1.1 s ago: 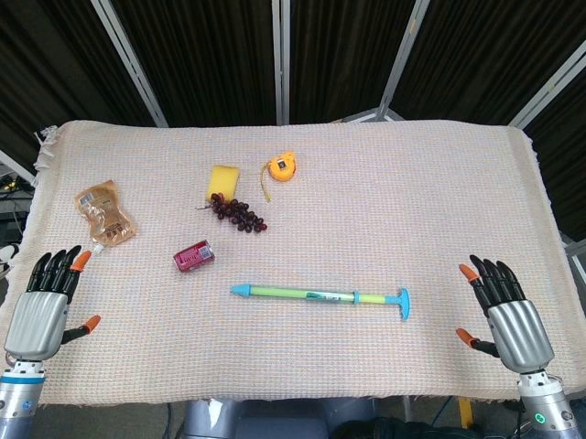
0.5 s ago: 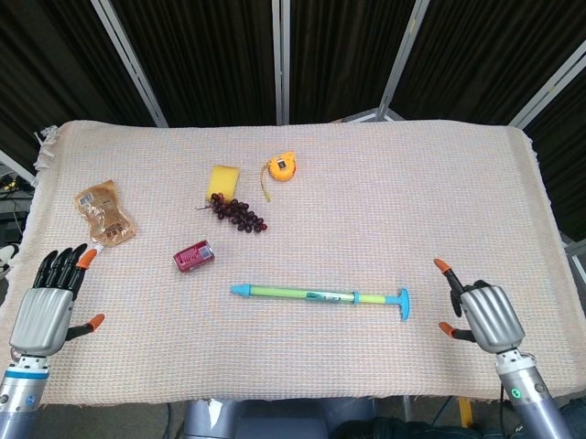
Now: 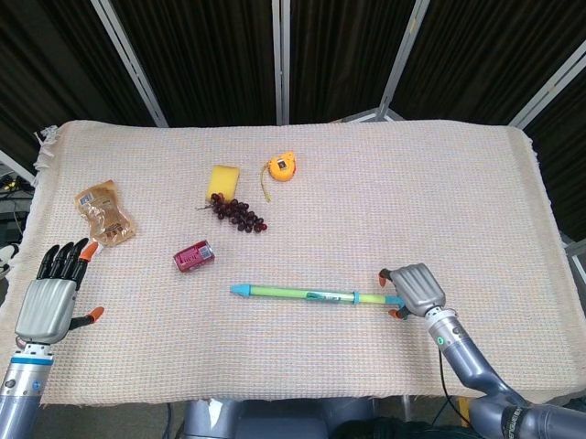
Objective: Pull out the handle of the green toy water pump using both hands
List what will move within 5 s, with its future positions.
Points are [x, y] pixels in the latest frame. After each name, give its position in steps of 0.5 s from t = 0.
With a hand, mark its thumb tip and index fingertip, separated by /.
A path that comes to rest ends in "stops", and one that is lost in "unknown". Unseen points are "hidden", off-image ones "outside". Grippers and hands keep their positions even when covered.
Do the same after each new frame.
green and blue toy water pump: [322, 296] [322, 296] [322, 296] [319, 299] [318, 300] [319, 300] [319, 300] [321, 300] [323, 297] [323, 289] [323, 283]
left robot hand: [103, 309]/[96, 243] [103, 308]/[96, 243] [103, 308]/[96, 243] [131, 307]/[131, 249] [193, 306]/[203, 264] [233, 307]/[244, 277] [245, 305]/[254, 287] [252, 303]/[258, 288] [249, 300]/[255, 285] [233, 293]/[237, 278] [214, 290]/[217, 275]
right robot hand: [390, 312]/[382, 284] [385, 310]/[378, 291] [385, 308]/[382, 294] [383, 309]/[380, 297] [383, 309]/[379, 297] [383, 309]/[379, 297] [383, 309]/[379, 297] [385, 309]/[382, 297] [390, 305]/[387, 294] [403, 297]/[400, 286] [422, 291]/[420, 279]

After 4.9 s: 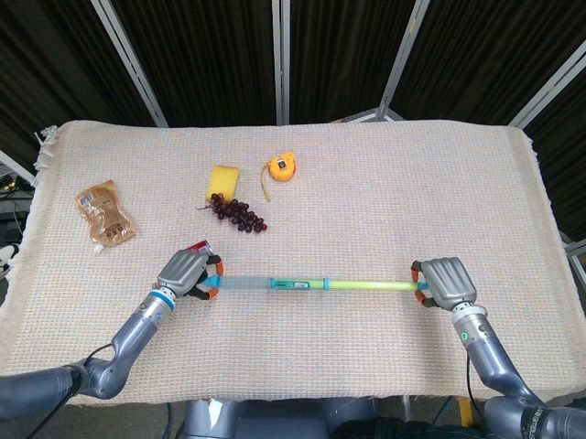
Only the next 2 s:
dark red soda can: [194, 256] [194, 256] [194, 256] [194, 252] [185, 244]
left robot hand: [217, 290]/[220, 275] [204, 289]/[207, 273] [202, 288]/[205, 273] [199, 289]/[211, 246] [174, 287]/[178, 225]
right robot hand: [418, 293]/[415, 281] [440, 284]/[439, 273] [454, 281]/[452, 270] [456, 295]/[448, 235] [460, 299]/[458, 236]

